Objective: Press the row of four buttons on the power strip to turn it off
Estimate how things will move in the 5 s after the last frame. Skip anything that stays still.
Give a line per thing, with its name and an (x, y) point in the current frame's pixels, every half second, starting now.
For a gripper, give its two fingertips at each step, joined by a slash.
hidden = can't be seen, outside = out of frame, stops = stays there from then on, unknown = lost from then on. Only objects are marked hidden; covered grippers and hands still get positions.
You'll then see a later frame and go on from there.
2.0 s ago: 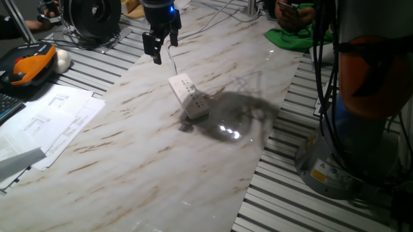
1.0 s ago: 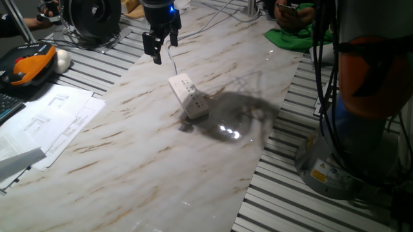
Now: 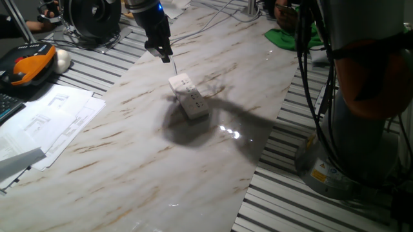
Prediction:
gripper: (168, 61)/(171, 53) (169, 57)/(169, 57) (169, 57)/(169, 57) (169, 57)/(169, 57) (169, 57)/(169, 57) (170, 57)/(170, 57) (169, 57)/(169, 57) (164, 61)/(172, 56) (161, 71)/(175, 66) (161, 74)/(175, 69) (163, 73)/(173, 70)

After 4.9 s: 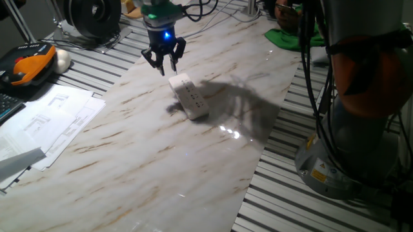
gripper: (164, 73)/(172, 70) (160, 76)/(173, 71) (158, 83)/(170, 78) (160, 85)/(172, 80) (163, 89)/(175, 84) (164, 89)/(176, 85) (164, 90)/(176, 85) (164, 90)/(176, 85) (163, 90)/(175, 86) (161, 84)/(174, 79) (163, 90)/(175, 86)

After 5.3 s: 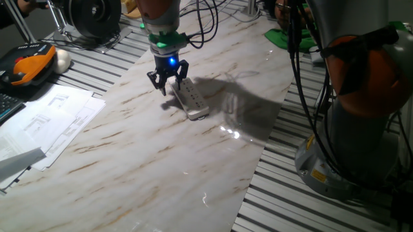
gripper: (164, 94)/(177, 89) (167, 96)/(179, 91) (168, 97)/(180, 92) (168, 97)/(180, 93) (167, 96)/(180, 91) (167, 96)/(180, 91) (167, 96)/(180, 91) (168, 96)/(180, 91) (172, 101)/(185, 96) (173, 105)/(185, 100) (173, 105)/(186, 100)

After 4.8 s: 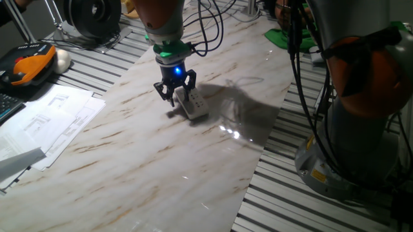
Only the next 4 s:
gripper: (173, 105)/(186, 100) (172, 105)/(185, 100) (173, 105)/(186, 100) (174, 110)/(188, 105) (178, 112)/(191, 107) (177, 113)/(190, 108) (176, 113)/(190, 108) (176, 107)/(189, 101) (181, 98)/(185, 96)

